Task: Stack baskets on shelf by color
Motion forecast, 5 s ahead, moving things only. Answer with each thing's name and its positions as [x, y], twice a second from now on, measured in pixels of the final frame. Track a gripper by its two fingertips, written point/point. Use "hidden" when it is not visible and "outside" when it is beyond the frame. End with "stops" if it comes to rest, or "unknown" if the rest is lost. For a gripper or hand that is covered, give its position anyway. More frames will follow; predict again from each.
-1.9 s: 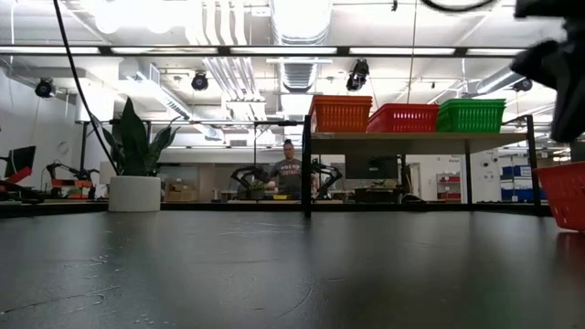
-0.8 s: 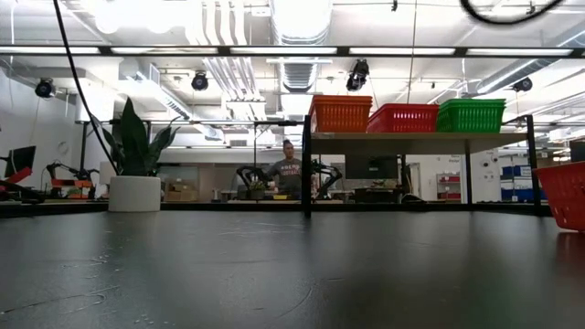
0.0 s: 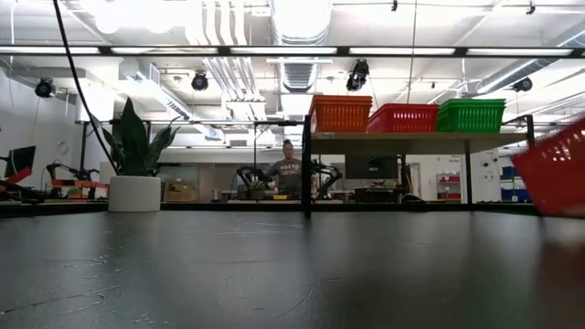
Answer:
red plastic basket: [567, 170] [488, 78] [412, 33] [378, 45] [396, 83] [400, 100] [402, 108] [402, 108] [402, 108] [400, 109] [400, 114]
right gripper: outside [492, 31]/[496, 27] [436, 24]/[440, 21] [393, 39]/[396, 37] [404, 76]/[407, 73] [411, 96]/[414, 93] [414, 105]/[417, 102] [414, 105]/[417, 102] [416, 103]/[419, 101] [409, 94]/[405, 92] [385, 81]/[388, 80]

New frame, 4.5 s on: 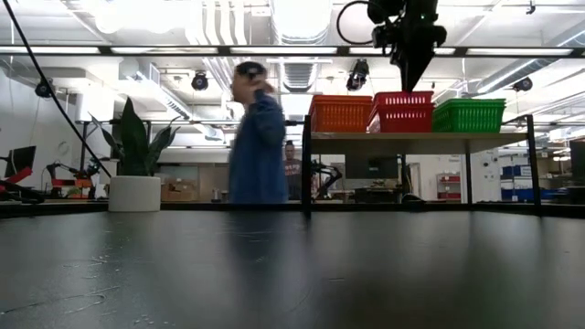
right gripper: [409, 94]/[405, 92] [385, 81]/[388, 80] [391, 98]/[394, 96] [396, 104]/[398, 103] [395, 80]/[398, 79] [406, 86]/[409, 85] [410, 102]/[413, 101] [403, 102]/[406, 101] [408, 84]/[410, 82] [412, 65]/[415, 63] [422, 47]/[425, 44]

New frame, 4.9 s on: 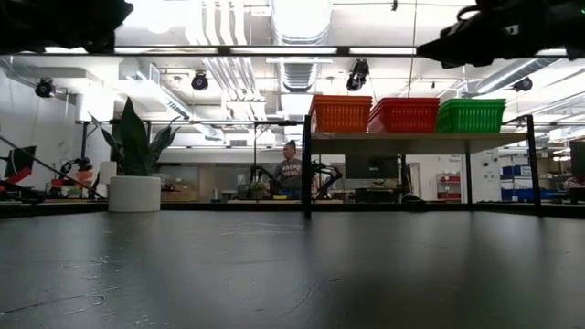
left gripper: [133, 7]/[129, 5] [136, 47]/[132, 45] [140, 80]/[136, 77] [141, 86]/[138, 84] [143, 97]/[139, 94] [144, 101]/[140, 98] [144, 104]/[140, 101] stops
right gripper: [416, 50]/[419, 48] [445, 34]/[449, 31] [469, 20]/[473, 16] [467, 35]/[471, 32] [466, 43]/[470, 39] stops

